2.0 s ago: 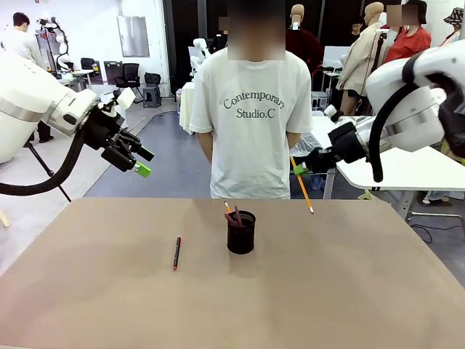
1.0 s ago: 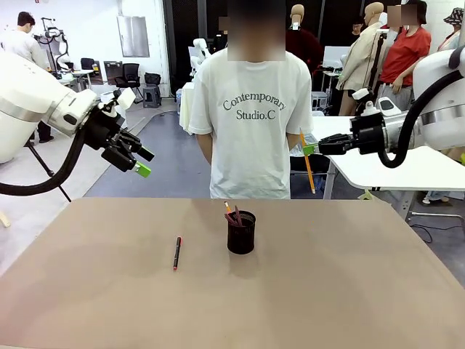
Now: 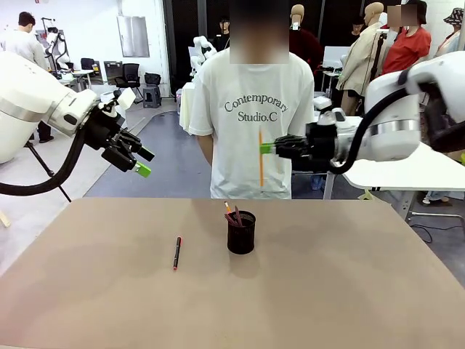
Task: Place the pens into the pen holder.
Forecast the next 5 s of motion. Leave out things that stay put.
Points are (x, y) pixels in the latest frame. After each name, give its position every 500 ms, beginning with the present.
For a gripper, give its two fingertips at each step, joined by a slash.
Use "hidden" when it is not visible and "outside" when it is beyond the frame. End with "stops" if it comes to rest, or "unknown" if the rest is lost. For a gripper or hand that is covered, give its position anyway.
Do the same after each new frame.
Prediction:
yellow pencil: (261, 159) (245, 182) (247, 190) (248, 195) (248, 198) (248, 207) (237, 217) stops
robot's right gripper: (258, 148)/(258, 149) (236, 174)/(236, 175) (244, 181)/(245, 182) (245, 185)/(245, 186) (246, 189)/(247, 190) (246, 197)/(247, 199) (247, 195)/(251, 203) (253, 194)/(261, 208) (274, 184)/(282, 196) (293, 163)/(299, 177) (309, 158)/(314, 172)

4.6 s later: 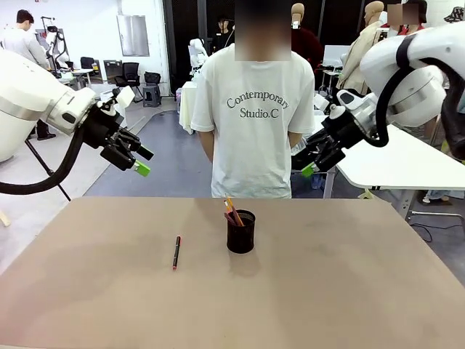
robot's left gripper: (149, 173)/(152, 157) (149, 173)/(152, 157) (149, 173)/(152, 157) (149, 173)/(152, 157) (149, 173)/(152, 157) (144, 172)/(139, 155) (146, 190)/(127, 177) (146, 186)/(126, 173) (153, 191)/(125, 183) (175, 201)/(145, 203) (185, 222)/(156, 225)
robot's right gripper: (297, 159)/(303, 174) (312, 161)/(316, 174) stops

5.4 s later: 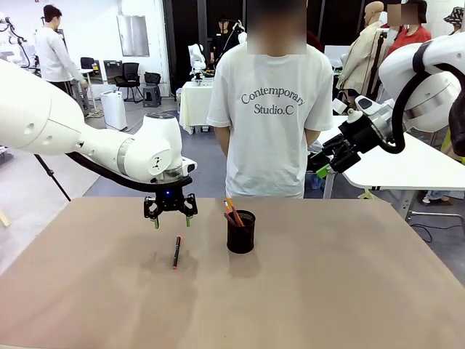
black pen with red ends: (177, 253) (177, 253) (177, 253) (177, 253) (177, 253) (177, 252) (184, 232) (190, 216) (194, 212) (199, 203) (214, 176)
robot's left gripper: (188, 226)/(159, 228) (191, 231)/(162, 232) (194, 245)/(165, 245) (193, 246)/(169, 247) (184, 247)/(175, 247) (181, 247)/(177, 247) (191, 229)/(188, 230) (202, 205)/(200, 204) (206, 201)/(204, 200) (207, 199)/(205, 199) (225, 164)/(224, 164)

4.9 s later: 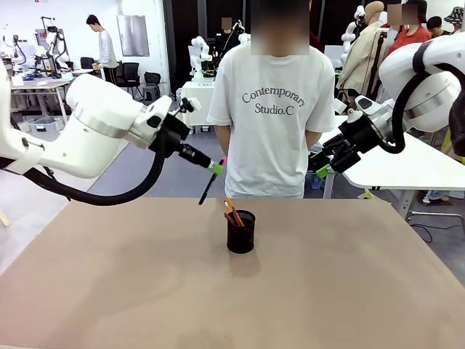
black pen with red ends: (212, 180) (222, 159) (230, 162) (237, 165) (243, 171) (245, 186) (244, 191) (248, 194) (248, 196) (249, 198) (245, 220)
robot's left gripper: (221, 172)/(219, 171) (230, 146)/(230, 145) (242, 150)/(242, 147) (247, 161)/(247, 158) (247, 161)/(247, 158) (251, 179)/(251, 176) (248, 187)/(248, 184) (251, 188)/(251, 185) (251, 190)/(252, 187) (251, 191)/(252, 187) (248, 194)/(251, 180)

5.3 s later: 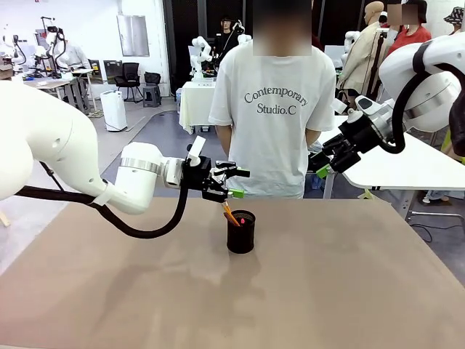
robot's left gripper: (245, 195)/(251, 175) (244, 189)/(249, 168) (245, 190)/(250, 170) (237, 184)/(241, 168) (214, 172)/(217, 158) (187, 155)/(187, 141) (171, 166)/(172, 151) stops

